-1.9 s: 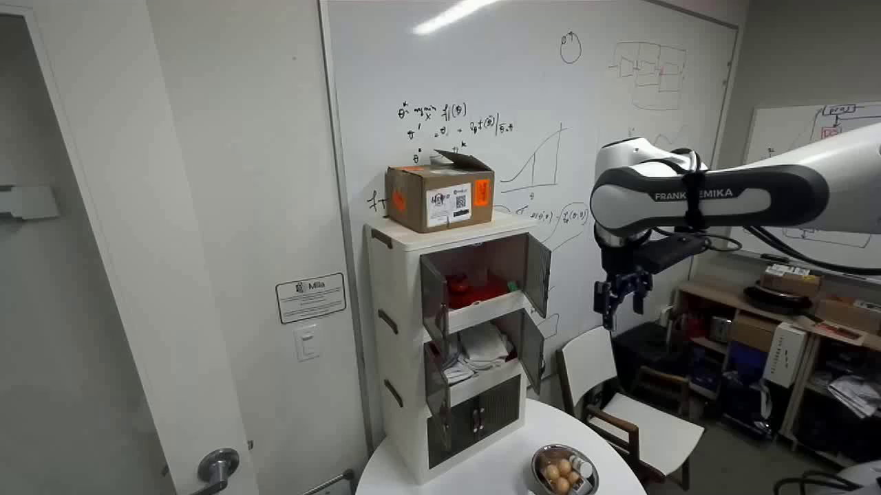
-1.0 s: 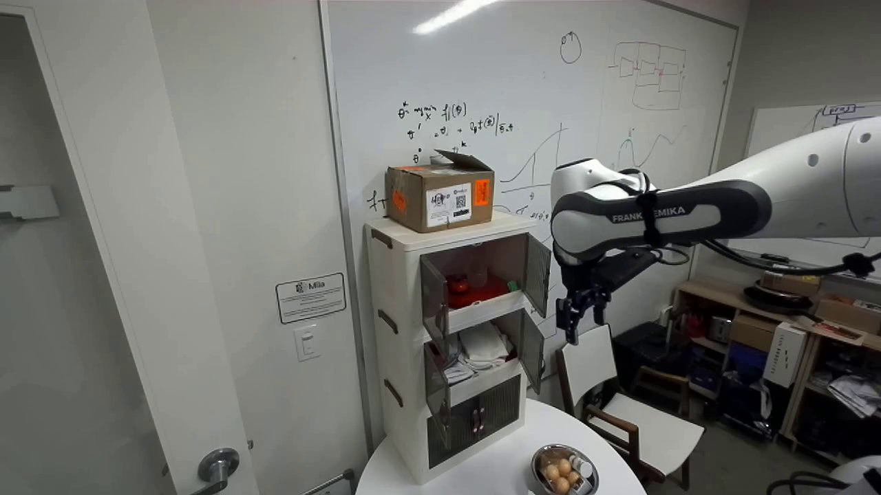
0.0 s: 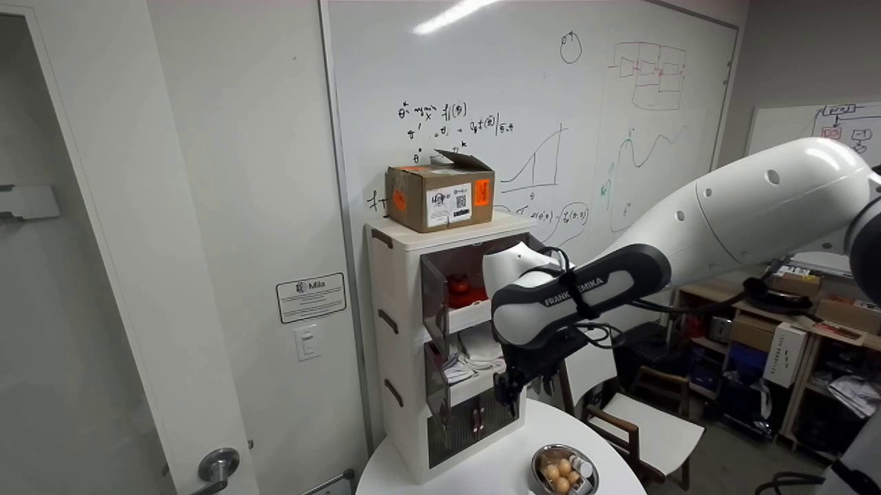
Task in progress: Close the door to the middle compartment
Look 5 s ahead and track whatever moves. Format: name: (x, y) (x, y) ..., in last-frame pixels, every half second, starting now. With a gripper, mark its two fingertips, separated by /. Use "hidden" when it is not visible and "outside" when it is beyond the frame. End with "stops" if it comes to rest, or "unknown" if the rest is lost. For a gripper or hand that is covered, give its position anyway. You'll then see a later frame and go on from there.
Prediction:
gripper: (548, 392)/(517, 413) (521, 418)/(493, 440) (518, 408)/(490, 431) (501, 412)/(467, 425) (499, 425)/(464, 425) (503, 376)/(469, 371) (487, 396)/(450, 393) (482, 415)/(445, 416) (474, 430)/(438, 433) (466, 414)/(433, 415) (500, 396)/(467, 397)

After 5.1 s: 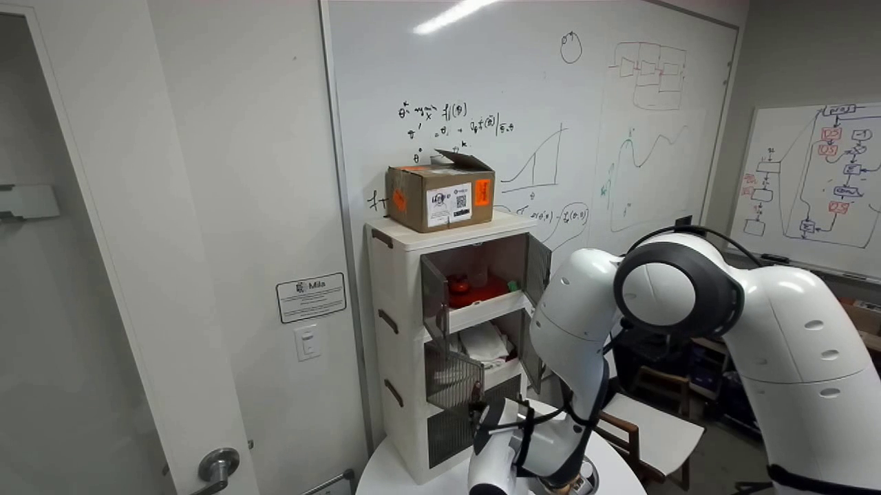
translucent gray cabinet door: (453, 382) (457, 378) (456, 379) (455, 380) (454, 381) (456, 379) (457, 377) (458, 371) (456, 367) stops
gripper: (514, 395)/(481, 396) (526, 411)/(493, 410) (507, 413)/(474, 408) (491, 406)/(459, 396) (482, 406)/(453, 392) (487, 405)/(457, 396) (487, 388)/(458, 382) (492, 369)/(463, 365) (480, 361)/(451, 359) (474, 354)/(447, 353) (475, 353)/(448, 354)

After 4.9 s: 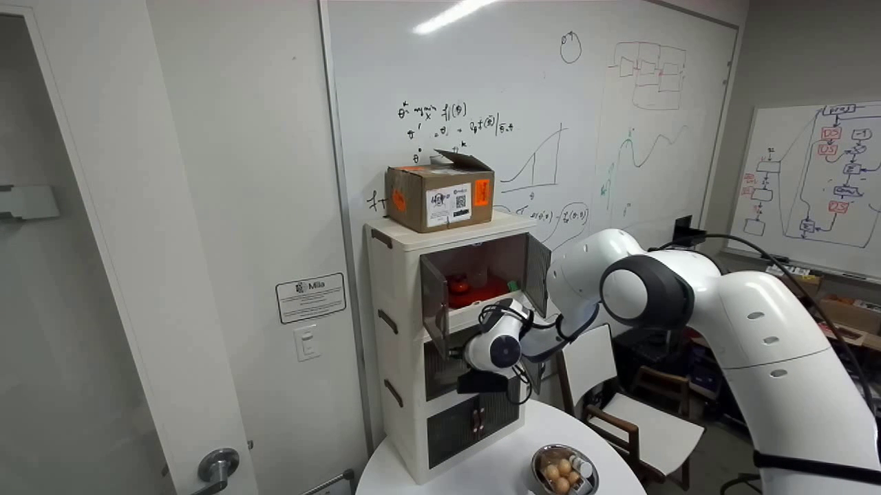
gripper: (475, 353)/(448, 354) (472, 359)/(445, 360) (470, 373)/(444, 376) (474, 382)/(447, 384) (472, 376)/(445, 377) (469, 381)/(442, 383) (469, 381)/(443, 383) (471, 373)/(444, 376) (463, 363)/(437, 367) (461, 366)/(434, 371) (465, 379)/(438, 382)

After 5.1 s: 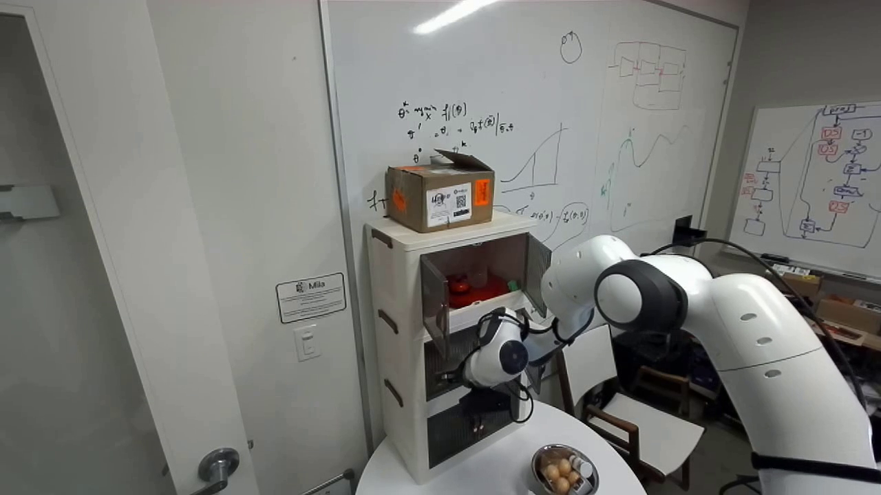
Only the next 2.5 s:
gripper: (466, 380)/(440, 382) (499, 389)/(476, 400) (512, 367)/(494, 387) (511, 325)/(496, 348) (545, 302)/(523, 319) (553, 302)/(529, 319)

